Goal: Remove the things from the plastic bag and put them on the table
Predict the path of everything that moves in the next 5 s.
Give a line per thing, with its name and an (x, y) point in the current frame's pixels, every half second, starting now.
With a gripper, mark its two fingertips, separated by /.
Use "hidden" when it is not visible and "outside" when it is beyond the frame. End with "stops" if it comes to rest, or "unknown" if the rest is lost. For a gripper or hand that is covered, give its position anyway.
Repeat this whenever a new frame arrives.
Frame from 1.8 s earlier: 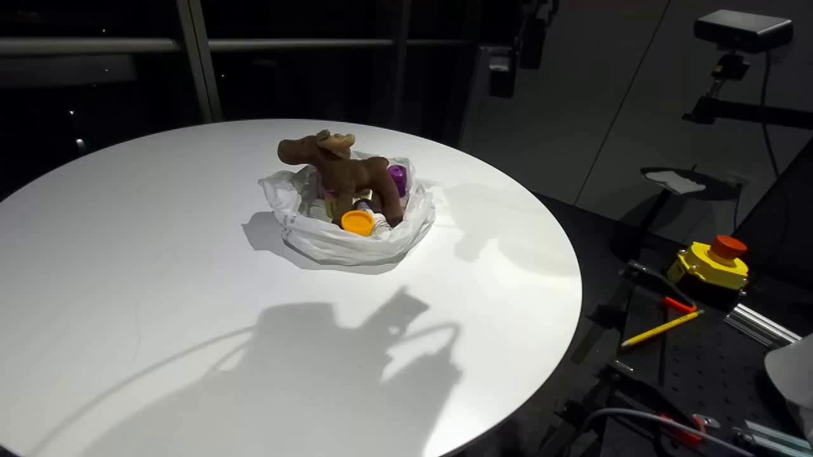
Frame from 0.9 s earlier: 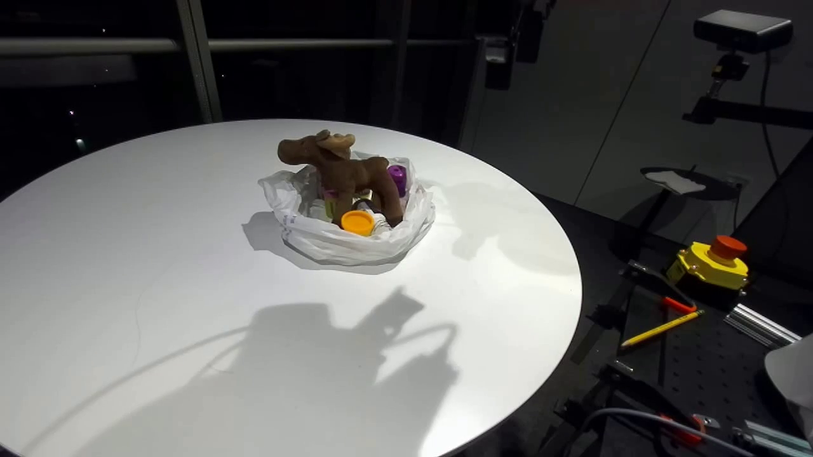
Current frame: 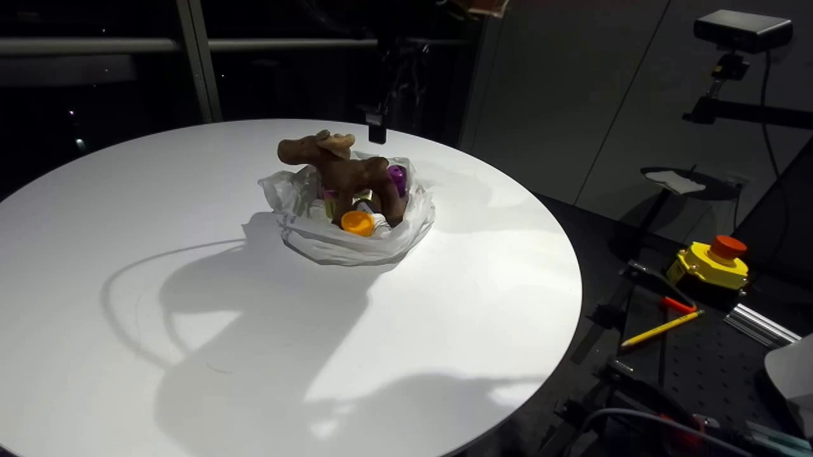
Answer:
brown plush moose: (346, 175) (346, 175) (344, 177) (347, 181) (356, 158) (406, 160) (462, 166) (480, 176) (483, 184) stops
gripper: (407, 123)/(380, 140) (378, 156)/(351, 175) (366, 152)/(340, 175) (355, 175)/(342, 188) (358, 156)/(356, 157) (422, 134)/(419, 134) (470, 163)/(467, 162) (484, 177)/(481, 176) (491, 147)/(465, 143) (469, 107)/(425, 107) (418, 117)/(367, 119)

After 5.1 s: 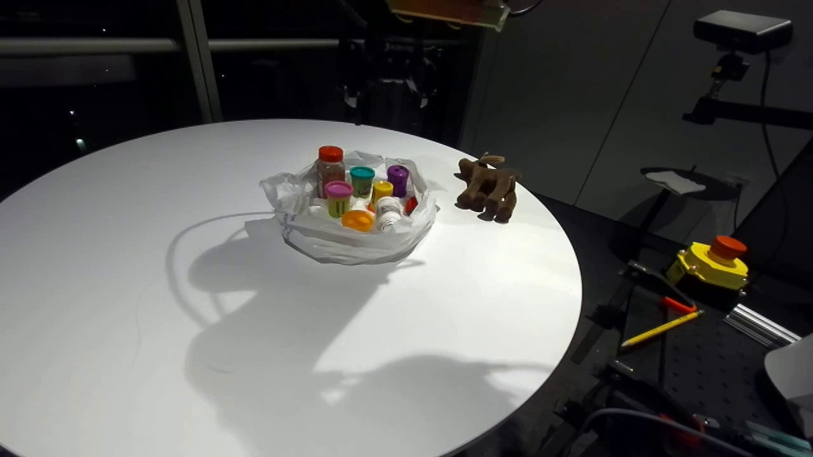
spice jar with red lid: (332, 173) (332, 173) (332, 173) (332, 173) (331, 171) (328, 156) (316, 133) (285, 147) (266, 212) (256, 241) (252, 239)
gripper: (411, 120)/(359, 122) (372, 133)/(324, 139) (360, 137)/(317, 148) (357, 139)/(315, 147) (351, 150)/(313, 156) (347, 157)/(327, 160) (330, 106)/(307, 107) (298, 104)/(266, 108) (283, 204)/(253, 216) (266, 208)/(229, 219) (286, 118)/(218, 125)

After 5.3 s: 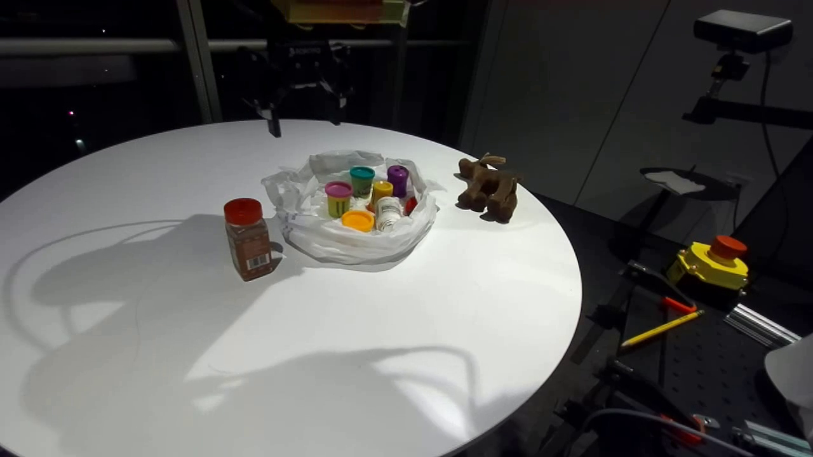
play-doh tub with pink lid: (338, 199) (338, 199) (338, 199) (339, 199) (336, 178) (330, 172) (319, 228) (309, 281) (307, 291) stops
gripper: (332, 121)/(278, 132) (365, 171)/(322, 183) (364, 180)/(323, 189) (355, 187)/(328, 193) (351, 180)/(329, 184) (347, 132)/(321, 138) (335, 215)/(306, 230) (327, 266)/(291, 284) (326, 215)/(264, 233) (367, 180)/(312, 188) (382, 199)/(329, 201)

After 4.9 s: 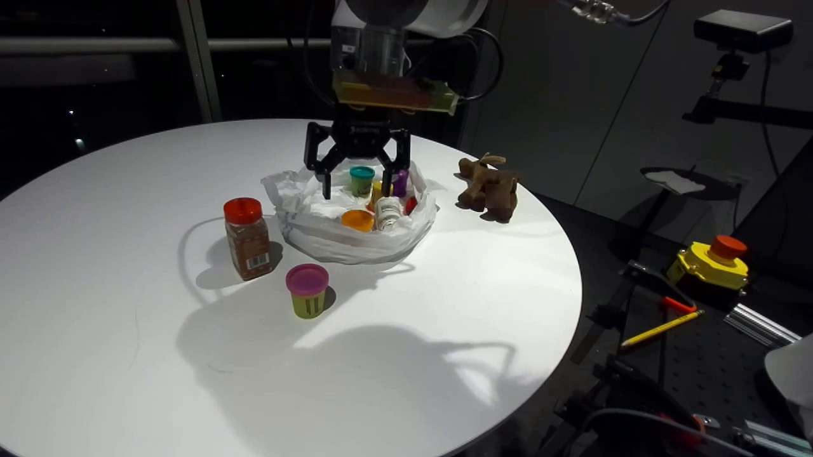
play-doh tub with orange lid: (357, 227) (357, 227) (355, 226) (353, 226) (354, 226) (354, 226) (354, 226) (354, 226) (352, 220) (349, 195) (348, 152)
gripper: (383, 195)/(330, 198) (381, 215)/(328, 215) (373, 223)/(333, 222) (353, 196)/(347, 196) (355, 149)/(344, 147) (377, 192)/(331, 190) (381, 212)/(326, 214) (376, 215)/(322, 216) (368, 227)/(337, 228) (360, 183)/(333, 181) (363, 153)/(329, 151)

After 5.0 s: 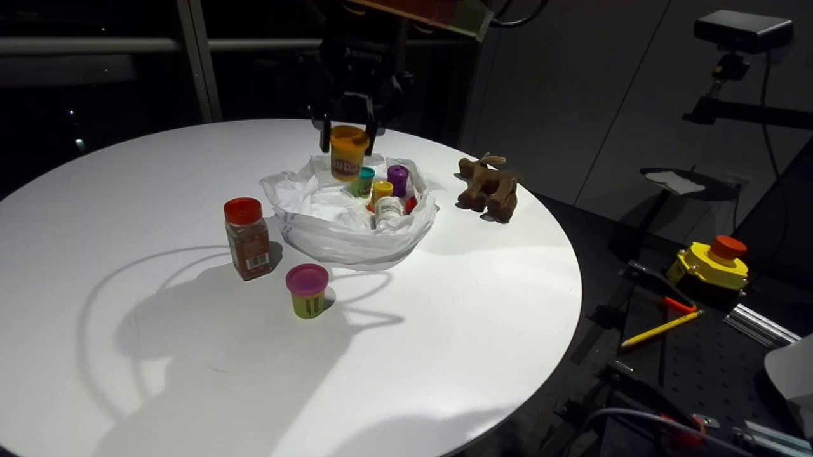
play-doh tub with orange lid: (348, 152) (365, 245) (371, 288) stops
yellow tub with red-orange lid: (381, 198) (381, 198) hidden (381, 198) (381, 198) (381, 198) (383, 197) (385, 195) (382, 163) (386, 166) (405, 231)
gripper: (363, 153)/(329, 151) (388, 265)/(356, 275) (381, 274)/(334, 290) (407, 155)/(358, 171) (414, 157)/(375, 173) (409, 180)/(372, 193) (399, 185)/(364, 195) (393, 190)/(379, 194) (391, 153)/(375, 155) (393, 130)/(374, 135) (420, 233)/(401, 242)

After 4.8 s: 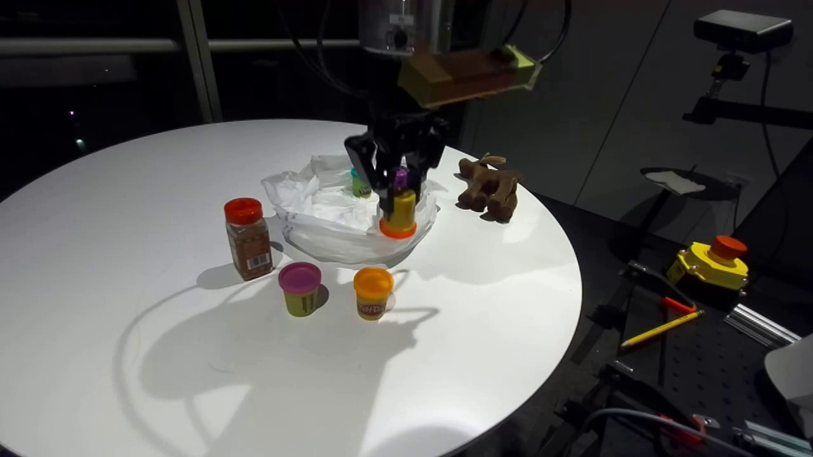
yellow tub with red-orange lid: (399, 213) (415, 257) (424, 283) stops
play-doh tub with teal lid: (362, 182) (362, 182) (362, 182) (362, 182) (362, 182) (362, 182) (362, 181) (364, 180) (364, 178) (364, 161) (366, 145)
gripper: (408, 199)/(389, 207) (432, 265)/(414, 275) (433, 212)/(390, 227) (426, 110)/(377, 112) (398, 156)/(353, 155) (389, 169)/(348, 169) (376, 165)/(335, 163) (378, 173)/(337, 171) (372, 180)/(350, 179) (374, 164)/(353, 162) (375, 140)/(350, 137)

